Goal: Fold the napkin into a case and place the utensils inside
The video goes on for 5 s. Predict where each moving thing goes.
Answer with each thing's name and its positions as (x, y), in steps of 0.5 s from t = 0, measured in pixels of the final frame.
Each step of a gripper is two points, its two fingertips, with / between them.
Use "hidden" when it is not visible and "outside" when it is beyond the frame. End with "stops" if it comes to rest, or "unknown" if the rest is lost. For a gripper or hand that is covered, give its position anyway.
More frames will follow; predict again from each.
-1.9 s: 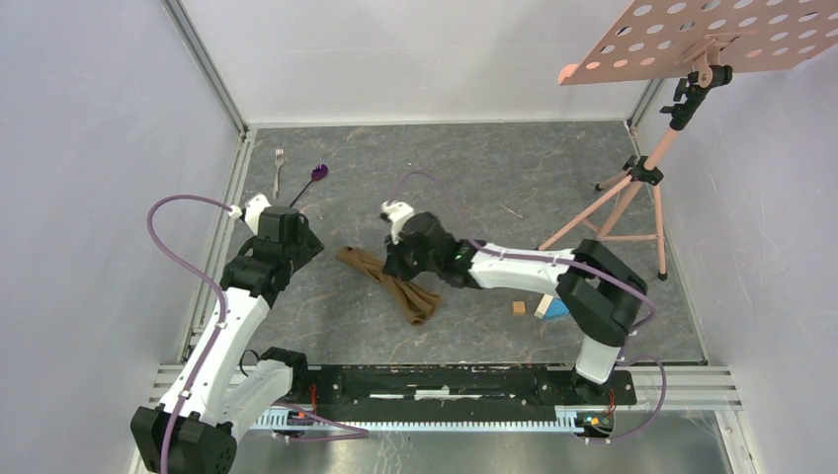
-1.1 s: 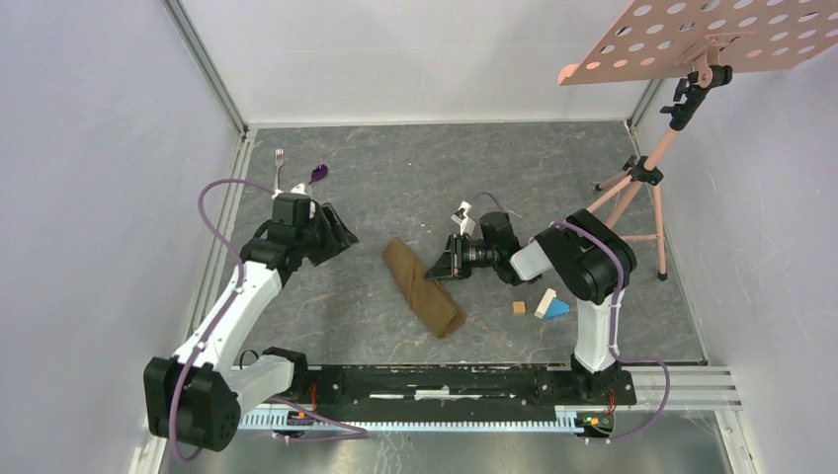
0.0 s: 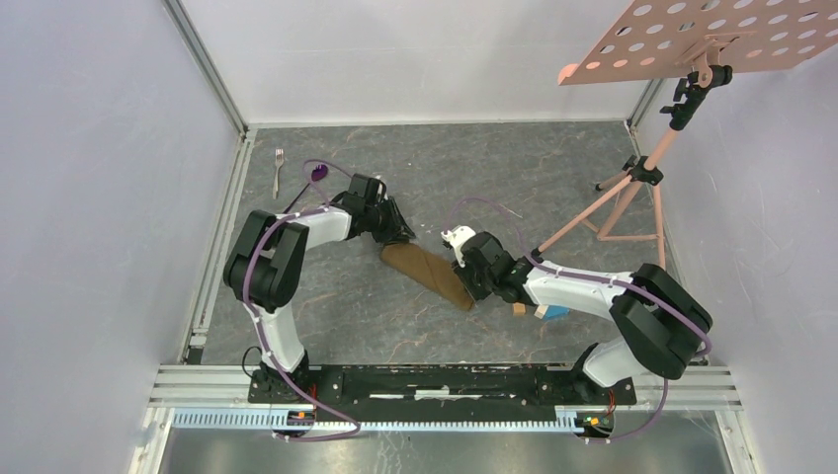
brown napkin: (428, 274) (431, 270) (442, 270) (454, 271) (461, 272) (470, 280) (476, 289) stops
robot's left gripper: (408, 238)/(413, 235) (402, 215)/(417, 208) (409, 230)/(423, 225) (447, 302)/(460, 295) (443, 274)/(457, 268) (462, 295)/(473, 292) (436, 295)/(460, 289) (324, 183)/(351, 178) (307, 182)/(332, 181) (302, 188)/(319, 185) (310, 187)/(314, 186)
robot's right gripper: (468, 287)/(472, 283) (443, 288)/(455, 277) (459, 290)/(471, 287) (473, 253)/(490, 247) (472, 285)/(488, 277) (476, 308)/(489, 302) (480, 318)/(500, 309) (483, 287)/(508, 272) stops

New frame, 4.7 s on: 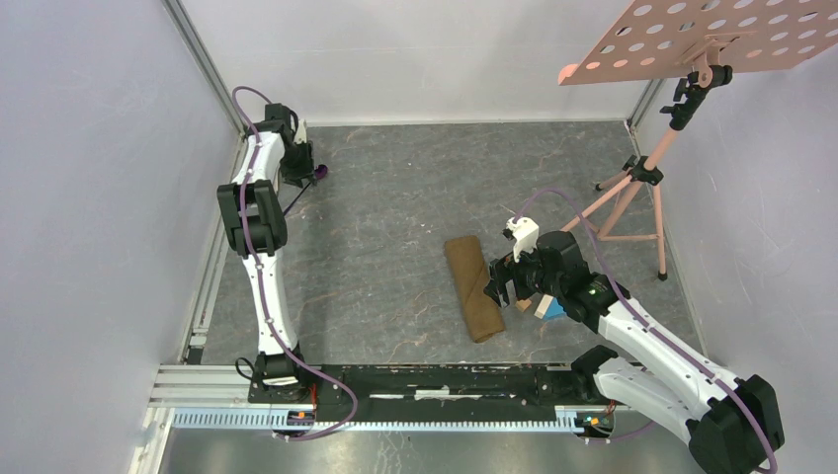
purple spoon: (305, 190) (326, 197) (347, 204) (421, 223) (457, 252) (465, 260) (468, 263) (466, 268) (462, 275) (459, 279) (454, 282)
robot's left gripper: (305, 186)/(316, 184) (310, 187)/(316, 186) (323, 187)/(323, 187) (414, 195)/(414, 195) (445, 223)/(445, 223) (454, 229)/(454, 229) (462, 238)/(462, 238) (464, 262)/(464, 262) (466, 276)/(466, 276) (466, 281)/(466, 281) (459, 285)/(459, 285)
robot's right gripper: (485, 289)/(509, 272) (485, 289)/(509, 272) (487, 286)/(512, 273) (490, 306)/(508, 296) (491, 317)/(505, 310) (490, 317)/(502, 311) (490, 317)/(498, 313) stops

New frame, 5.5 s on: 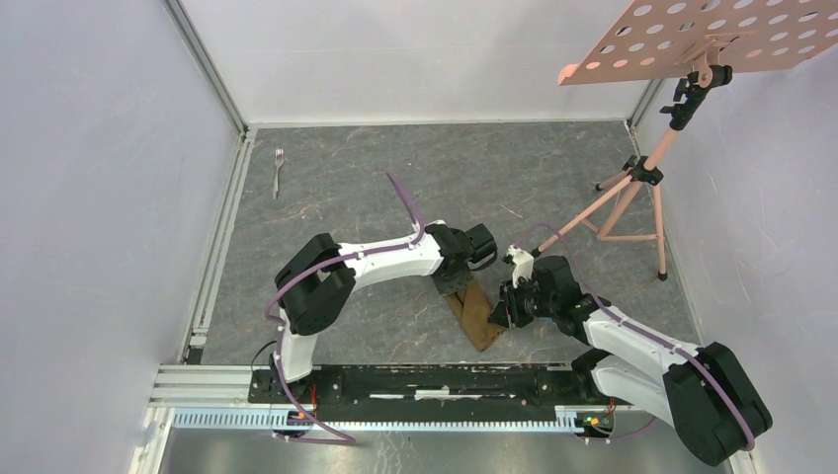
silver fork: (278, 172) (278, 172) hidden (278, 172) (278, 173) (329, 198) (383, 225) (437, 251) (450, 267) hidden hidden
robot's left gripper: (453, 291)/(455, 290) (432, 272)/(461, 265) (284, 196)/(312, 184) (268, 168)/(290, 159) (272, 180)/(281, 176) (279, 176)/(279, 176) (333, 174)/(333, 174) (430, 237)/(430, 237) (447, 253)/(447, 253) (450, 258)/(450, 258) (454, 269)/(454, 269)

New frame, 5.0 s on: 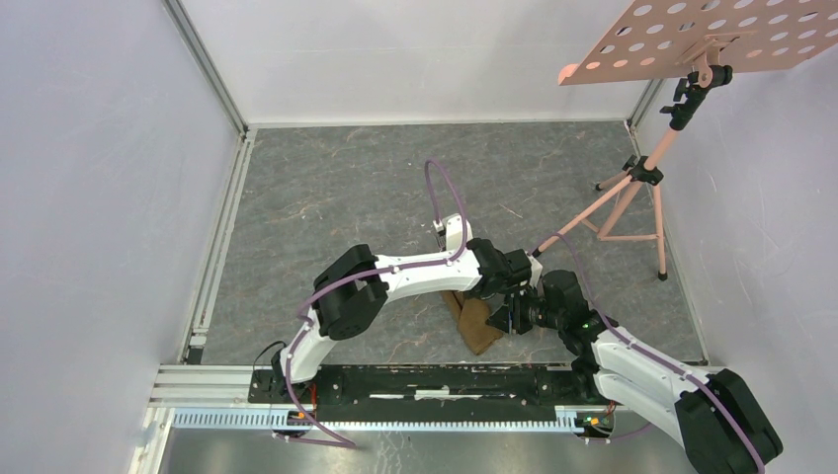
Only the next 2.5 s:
robot's left gripper: (455, 270)/(455, 270) (461, 285)/(461, 285) (467, 294)/(467, 294) (465, 296)/(471, 293) (452, 283)/(475, 274) (420, 266)/(453, 265)
robot's right gripper: (486, 321)/(489, 319) (486, 321)/(489, 319) (486, 321)/(490, 319) (486, 321)/(490, 319) (486, 321)/(492, 317) (483, 316)/(498, 304)

